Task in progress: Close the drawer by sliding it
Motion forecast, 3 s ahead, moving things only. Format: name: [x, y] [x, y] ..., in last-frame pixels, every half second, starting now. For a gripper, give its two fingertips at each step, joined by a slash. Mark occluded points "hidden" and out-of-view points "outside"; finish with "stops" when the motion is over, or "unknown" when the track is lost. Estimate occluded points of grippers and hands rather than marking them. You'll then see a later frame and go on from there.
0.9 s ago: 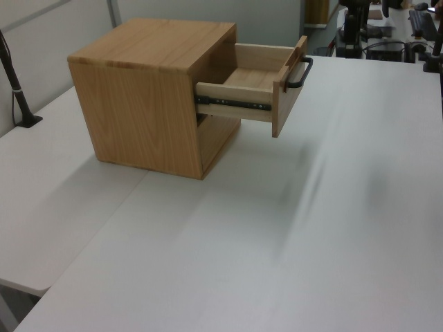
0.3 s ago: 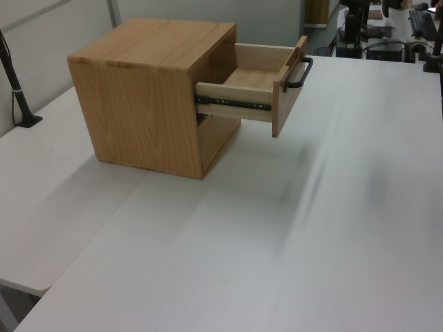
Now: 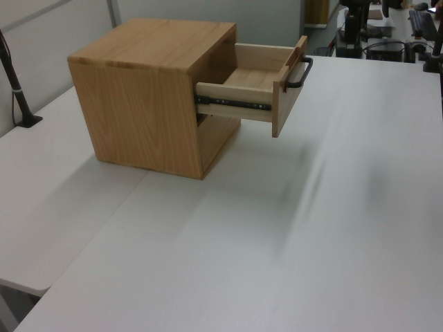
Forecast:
wooden drawer with black handle: [252, 85] [252, 85] [251, 85] [229, 82] [194, 79] [179, 77] [179, 77]
gripper: [356, 45]/[351, 57] [352, 57]/[351, 60] [324, 77]/[324, 77] [285, 82]/[285, 82] [246, 84]/[246, 84] [226, 85]/[226, 85] [238, 78]/[236, 80]

